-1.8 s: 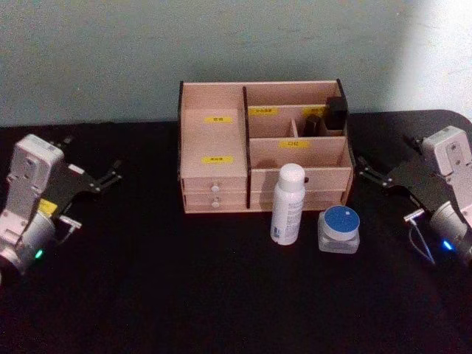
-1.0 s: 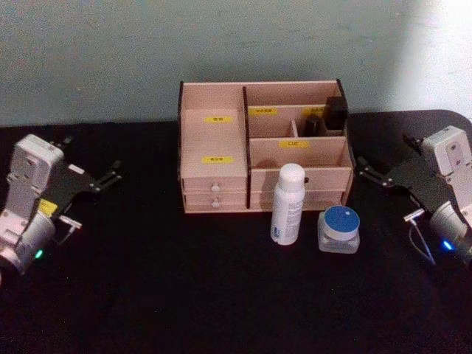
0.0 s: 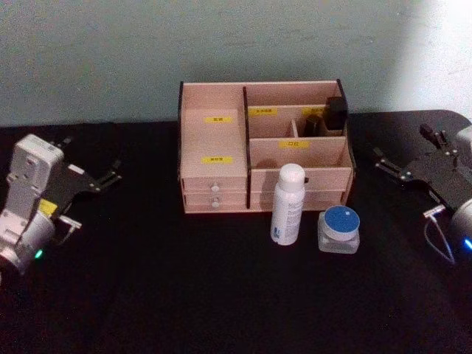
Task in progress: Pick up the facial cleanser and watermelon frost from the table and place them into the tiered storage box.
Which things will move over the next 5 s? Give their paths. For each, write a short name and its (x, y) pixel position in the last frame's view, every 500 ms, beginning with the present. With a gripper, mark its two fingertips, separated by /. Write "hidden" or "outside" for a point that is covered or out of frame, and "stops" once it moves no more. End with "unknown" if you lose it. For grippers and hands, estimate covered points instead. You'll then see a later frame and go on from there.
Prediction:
robot's right gripper: (379, 150)/(424, 127) (355, 180)/(395, 147) (316, 223)/(347, 184) (298, 228)/(327, 192) (287, 222)/(315, 190) (279, 212)/(308, 182) (275, 211)/(303, 181) (273, 210)/(301, 180) (274, 210)/(301, 180) (278, 203)/(295, 185) (278, 203)/(295, 186)

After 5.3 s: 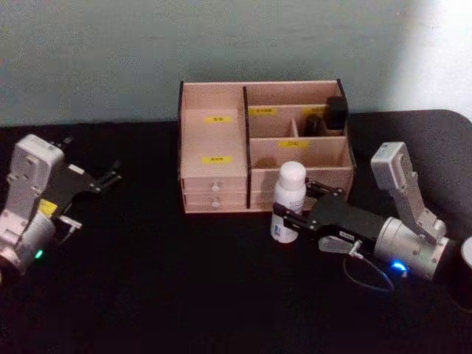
white spray bottle: (288, 202) (291, 164) (294, 119) (292, 95) (288, 88) (283, 94) (281, 103) (280, 109) (280, 112) (279, 115) (279, 117)
robot's right gripper: (278, 204)/(293, 185) (280, 176)/(297, 157) (283, 114)/(303, 100) (281, 90)/(303, 77) (276, 84)/(298, 72) (272, 90)/(293, 79) (269, 101)/(290, 90) (269, 109)/(289, 98) (270, 110)/(289, 99) (265, 112)/(295, 96) (264, 112)/(298, 93)

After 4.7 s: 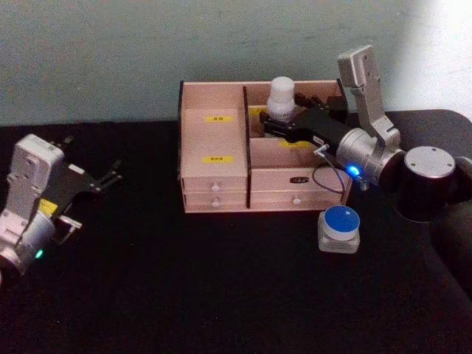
robot's right gripper: (263, 114)/(297, 96) (267, 106)/(302, 86) (298, 123)/(333, 101) (333, 166)/(367, 140) (339, 210)/(371, 184) (333, 220)/(365, 194) (330, 229)/(361, 203) (328, 233)/(358, 207) (328, 234)/(358, 208) (328, 233)/(357, 208) (331, 229)/(353, 211)

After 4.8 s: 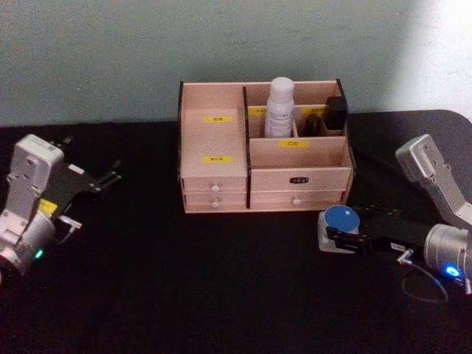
clear jar with blue lid: (339, 230) (330, 225) (321, 219) (289, 199) (251, 176) (232, 158) (226, 147) (224, 141) stops
robot's right gripper: (331, 229)/(353, 210) (331, 229)/(353, 211) (321, 224)/(341, 204) (285, 196)/(302, 174) (248, 176)/(266, 153) (227, 157)/(245, 135) (218, 144)/(238, 125) (215, 137)/(236, 121) (214, 135)/(235, 119) (213, 137)/(235, 119) (210, 139)/(239, 117)

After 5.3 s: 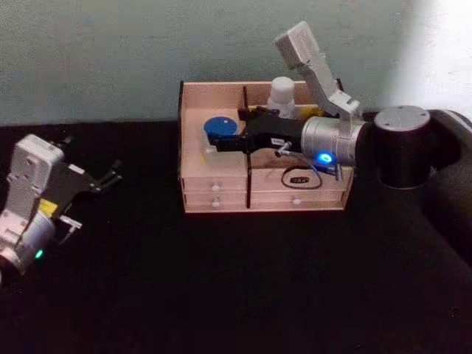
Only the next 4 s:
robot's right gripper: (211, 135)/(241, 112) (251, 136)/(281, 110) (361, 115)/(404, 98) (412, 125)/(463, 117) (409, 153)/(459, 147) stops

